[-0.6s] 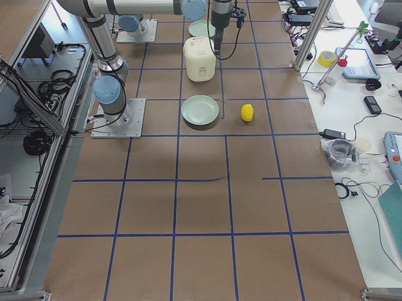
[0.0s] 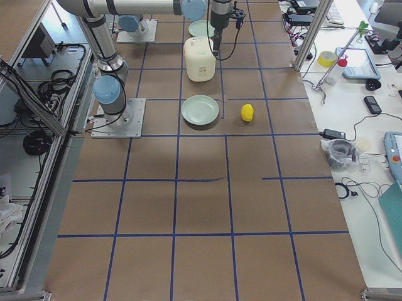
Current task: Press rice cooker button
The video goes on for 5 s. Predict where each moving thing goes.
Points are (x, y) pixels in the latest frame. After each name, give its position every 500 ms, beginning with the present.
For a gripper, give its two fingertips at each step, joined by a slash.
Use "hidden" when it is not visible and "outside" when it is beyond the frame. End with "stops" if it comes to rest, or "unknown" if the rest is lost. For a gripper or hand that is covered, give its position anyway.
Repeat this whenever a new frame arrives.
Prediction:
robot gripper: (215, 55)/(216, 55) (214, 56)/(215, 55) (213, 57)/(214, 56) (212, 57)/(213, 56) (212, 54)/(213, 54) (209, 51)/(211, 50) (207, 48)/(208, 47) (203, 50)/(205, 50) stops

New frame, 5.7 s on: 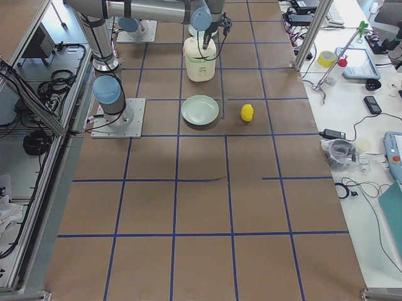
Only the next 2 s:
white rice cooker lid: (199, 46) (198, 35) (197, 25) stops
robot gripper: (204, 49)/(206, 49) (209, 46)/(211, 46) (214, 44)/(216, 44) (217, 48)/(218, 48) (219, 52)/(221, 52)

